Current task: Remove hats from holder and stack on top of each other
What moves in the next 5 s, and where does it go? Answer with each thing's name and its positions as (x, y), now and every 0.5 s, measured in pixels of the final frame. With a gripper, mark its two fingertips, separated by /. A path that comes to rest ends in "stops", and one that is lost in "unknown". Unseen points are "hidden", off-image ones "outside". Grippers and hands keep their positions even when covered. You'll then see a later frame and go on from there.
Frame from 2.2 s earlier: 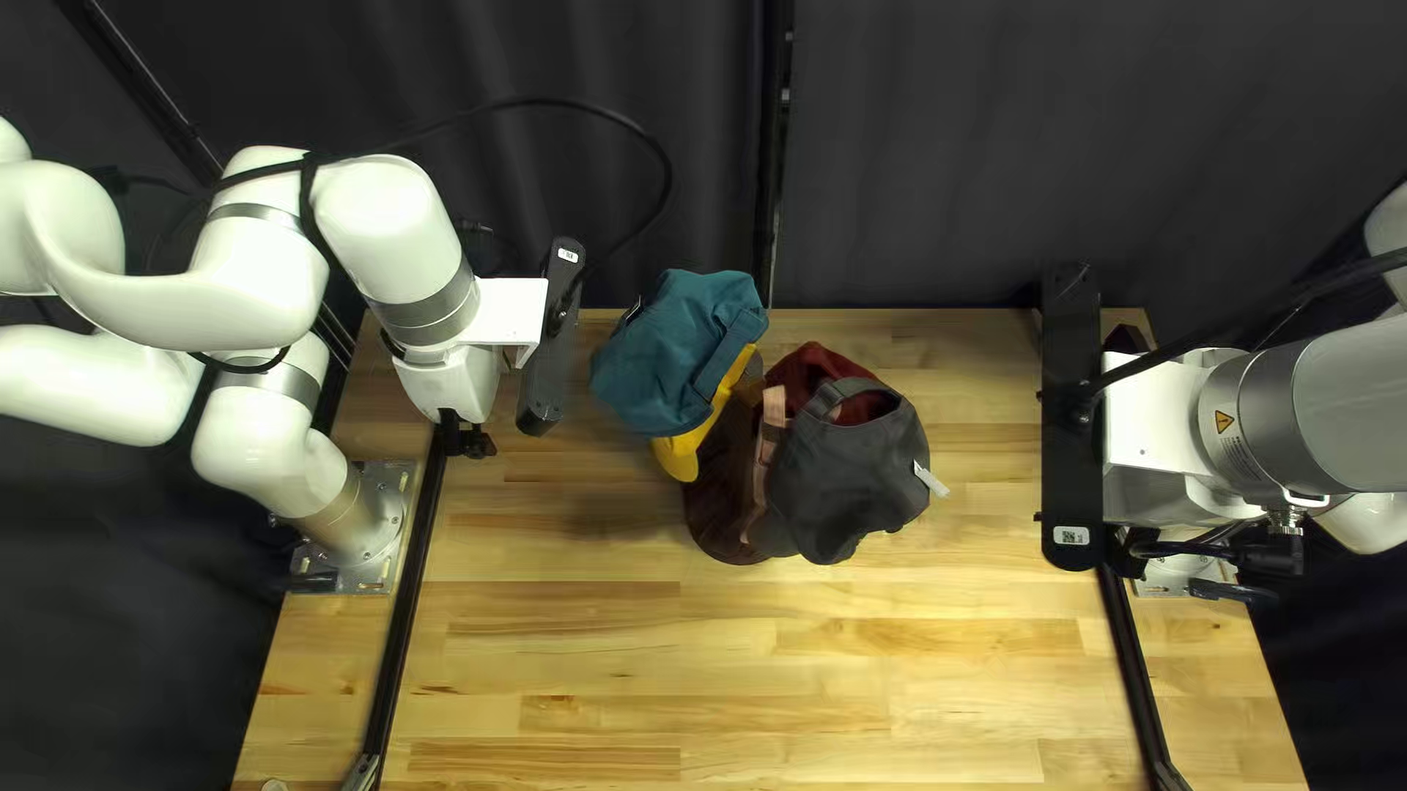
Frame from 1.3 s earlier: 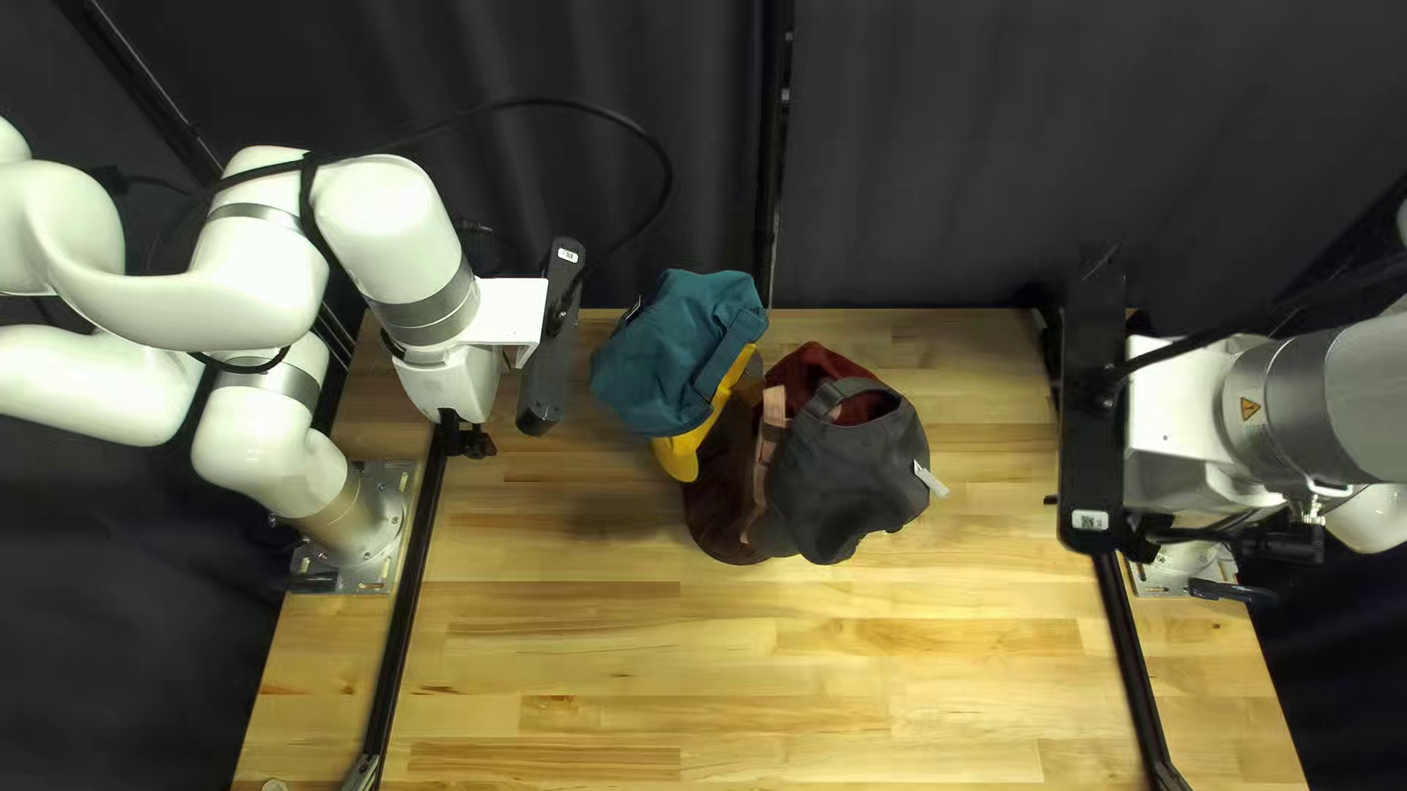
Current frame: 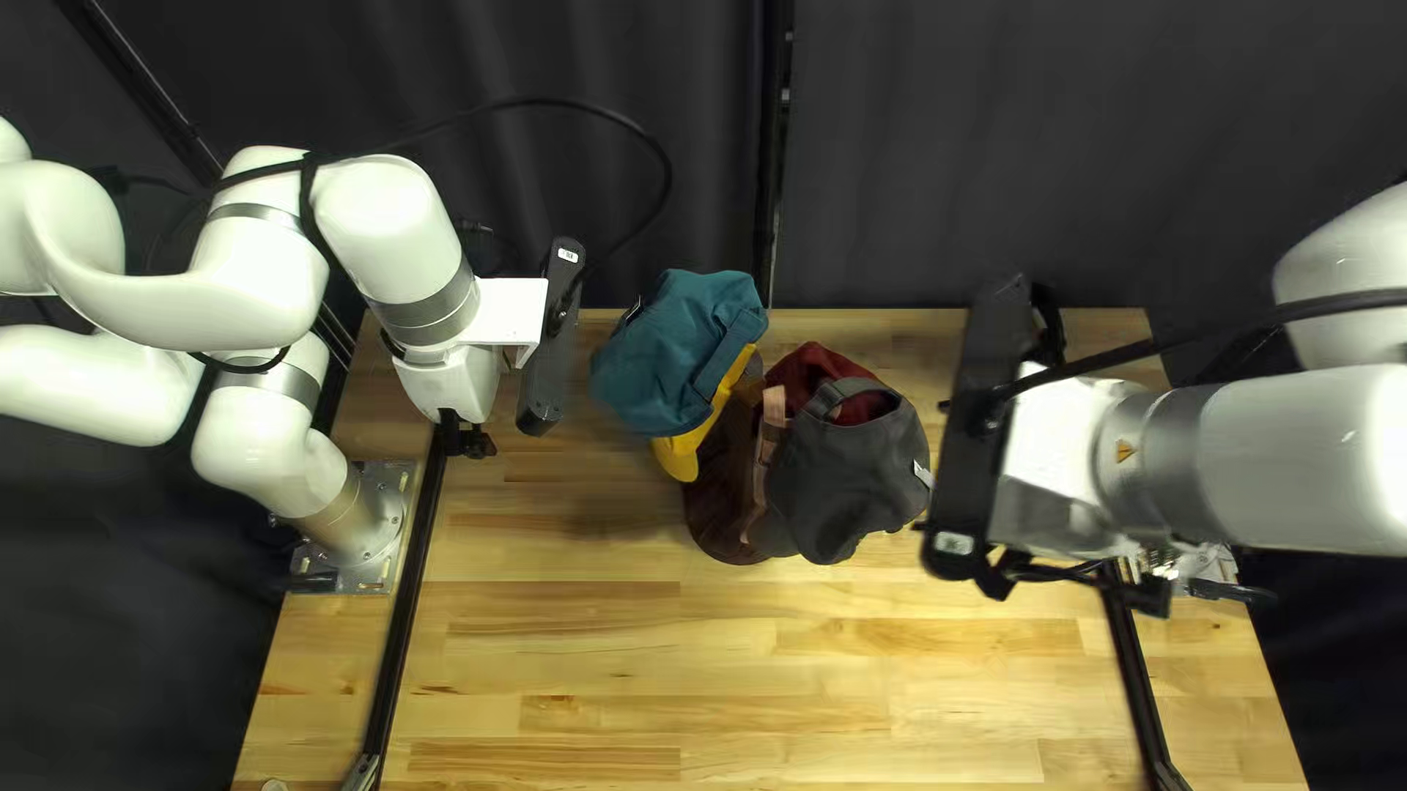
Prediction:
dark gray cap: (851, 468) (851, 468) (851, 468) (850, 469) (848, 475) (870, 467) (964, 434) (1062, 453) (1064, 522) (1021, 547) (979, 564)
right gripper: (915, 525)/(939, 404) (885, 527)/(911, 413) (856, 529)/(884, 421) (849, 507)/(868, 441) (859, 480)/(865, 461) (900, 459)/(904, 446) (1020, 417)/(1024, 404) (1117, 430)/(1121, 417) (1068, 496)/(1072, 483) (1053, 508)/(1064, 474) (1049, 515)/(1070, 454)

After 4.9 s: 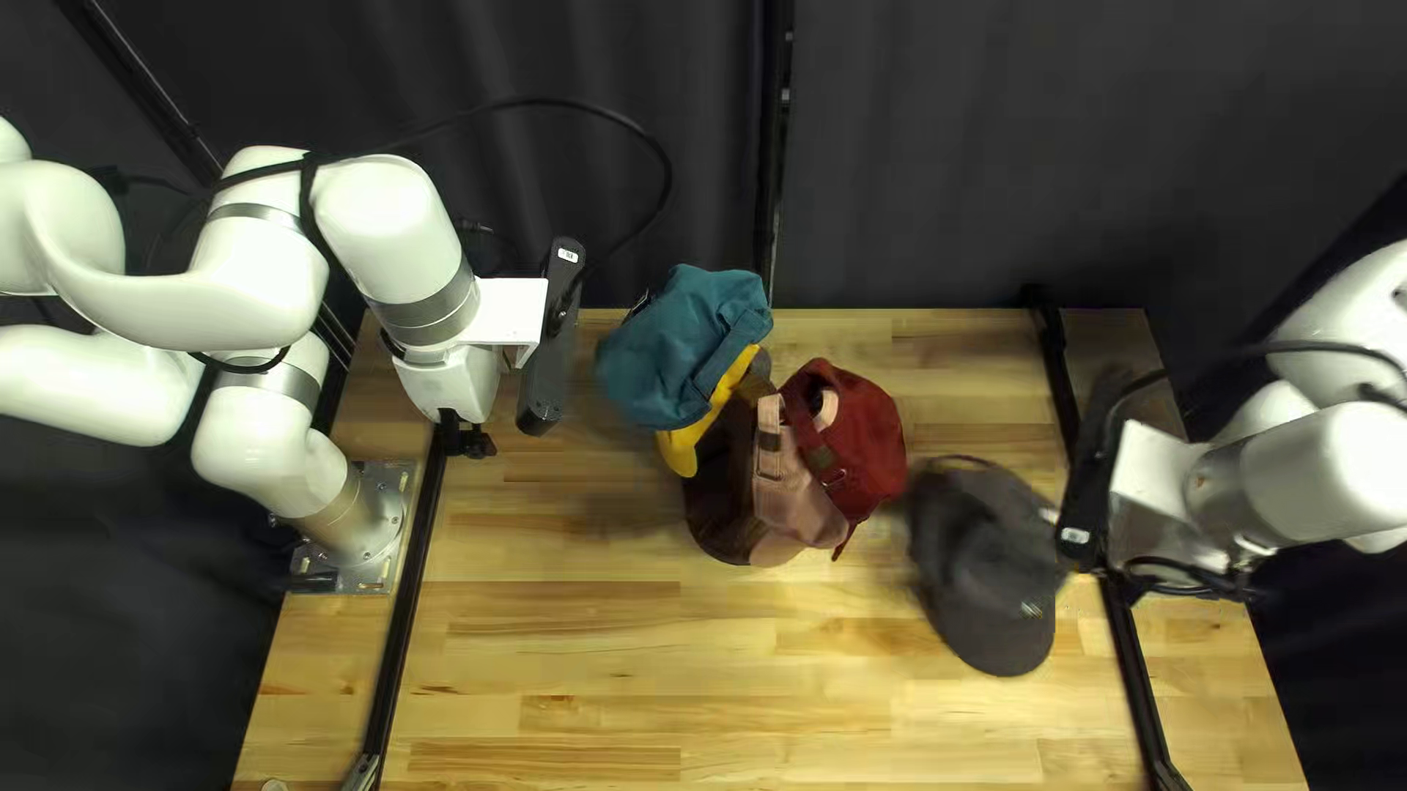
dark red cap: (842, 448) (842, 448) (842, 448) (842, 448) (842, 448) (842, 448) (842, 448) (842, 448) (854, 445) (902, 434) (951, 422)
right gripper: (1042, 514)/(1060, 461) (1086, 518)/(1127, 415) (945, 565)/(985, 450) (897, 588)/(945, 488) (884, 589)/(930, 490) (888, 562)/(927, 461) (882, 528)/(914, 430) (875, 523)/(903, 440) (886, 490)/(896, 461) (941, 455)/(949, 432) (996, 420)/(1002, 403)

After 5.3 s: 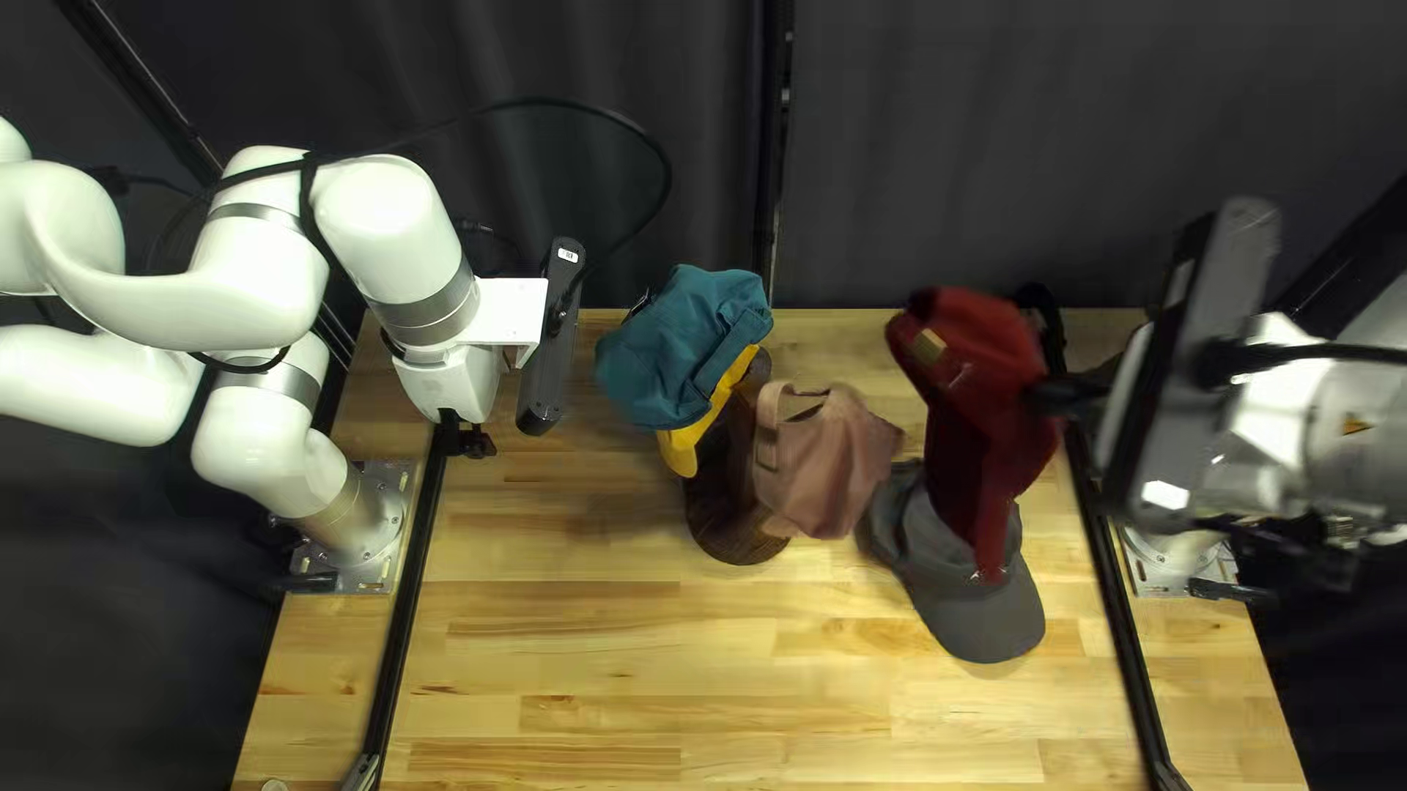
dark red cap: (978, 415) (1024, 454) (1086, 470) (1047, 542) (1015, 586) (998, 609) stops
right gripper: (1027, 400)/(1031, 387) (1078, 437)/(1082, 423) (1112, 466)/(1118, 453) (1088, 511)/(1124, 442) (1066, 499)/(1116, 405) (1023, 484)/(1078, 379) (929, 505)/(976, 396) (880, 529)/(923, 427) (856, 518)/(900, 420) (848, 497)/(892, 407) (869, 473)/(902, 408)

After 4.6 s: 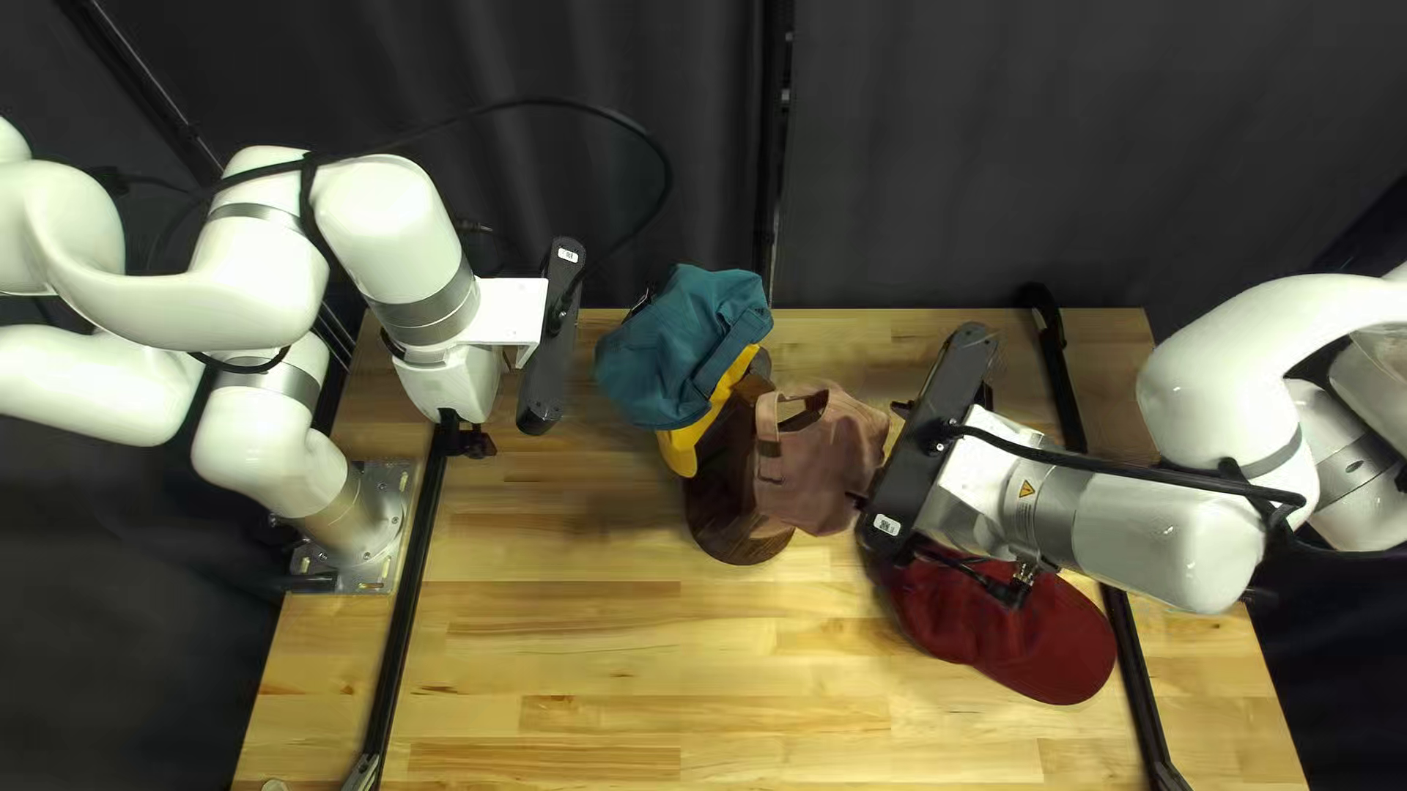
pink cap: (816, 459) (841, 454) (867, 448) (936, 453) (1035, 466) (1071, 503) (1038, 548) (1013, 575) (1002, 594) stops
right gripper: (846, 492)/(890, 404) (878, 466)/(907, 410) (910, 439)/(923, 415) (974, 433)/(979, 422) (1058, 441)/(1062, 429) (1082, 476)/(1084, 463) (1037, 523)/(1040, 508) (1015, 539)/(1020, 500) (1027, 527)/(1038, 437) (1017, 459)/(1046, 350) (1027, 403)/(1072, 290)

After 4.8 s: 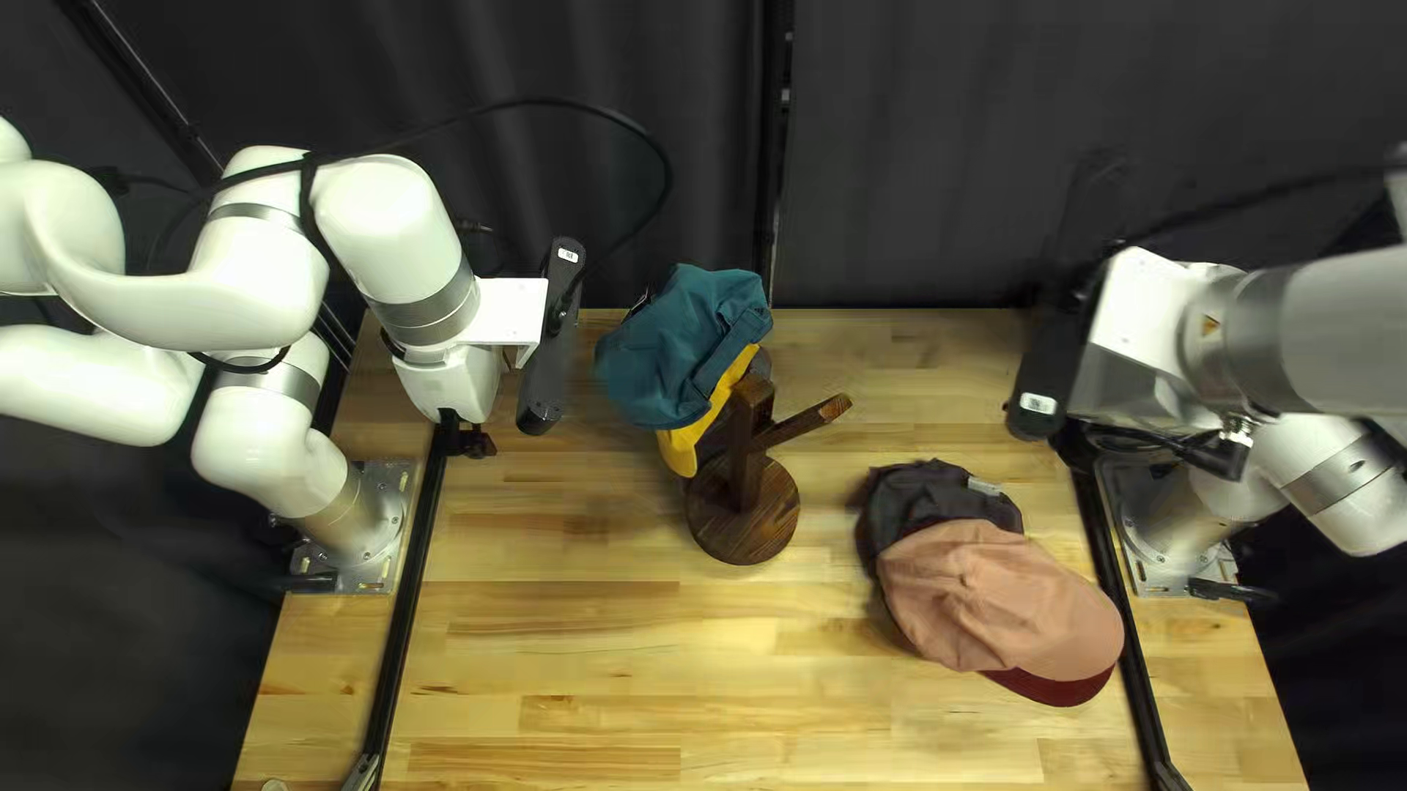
left gripper: (492, 450)/(552, 411) (492, 450)/(552, 411) (492, 450)/(552, 411) (492, 450)/(552, 411) (492, 450)/(552, 411) (492, 450)/(552, 411) (492, 450)/(552, 411) (492, 450)/(552, 411) (493, 449)/(552, 410) (494, 442)/(553, 402) (517, 403)/(578, 362)
right gripper: (1005, 409)/(1049, 299) (1059, 395)/(1105, 277) (1098, 395)/(1151, 276) (1138, 395)/(1197, 275) (1152, 355)/(1212, 231) (1187, 275)/(1235, 151) (1255, 218)/(1284, 95) (1276, 236)/(1307, 109) (1288, 246)/(1321, 116) stops

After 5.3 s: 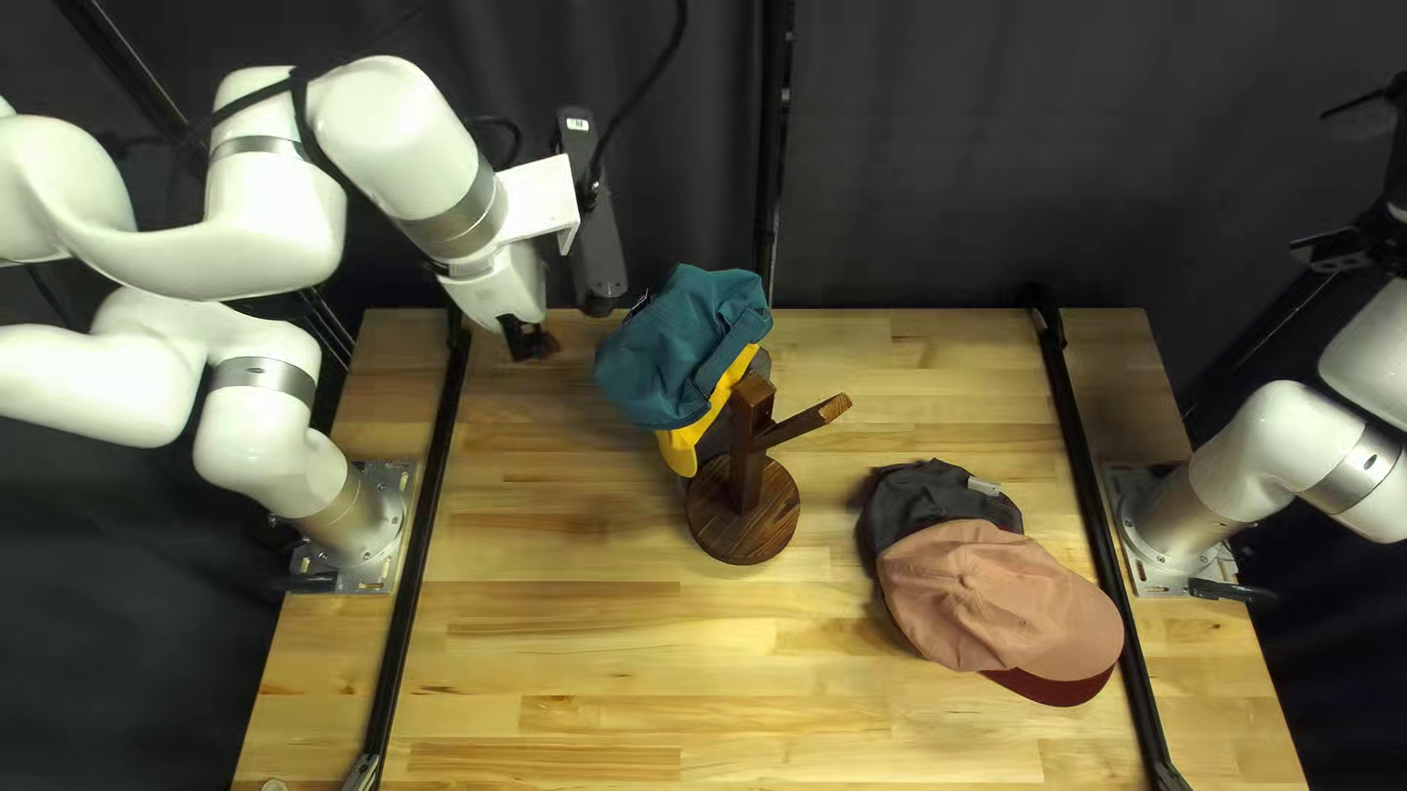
teal cap: (682, 345) (682, 345) (682, 345) (682, 345) (682, 346) (682, 348) (680, 340) (662, 317) (588, 294) (509, 322) (488, 378)
left gripper: (554, 349)/(616, 305) (604, 367)/(663, 323) (606, 388)/(657, 332) (611, 386)/(653, 337) (618, 373)/(648, 340) (624, 359)/(641, 342) (623, 328)/(633, 319) (599, 284)/(610, 275) (519, 250)/(529, 241) (438, 279)/(447, 268) (415, 347)/(424, 336)

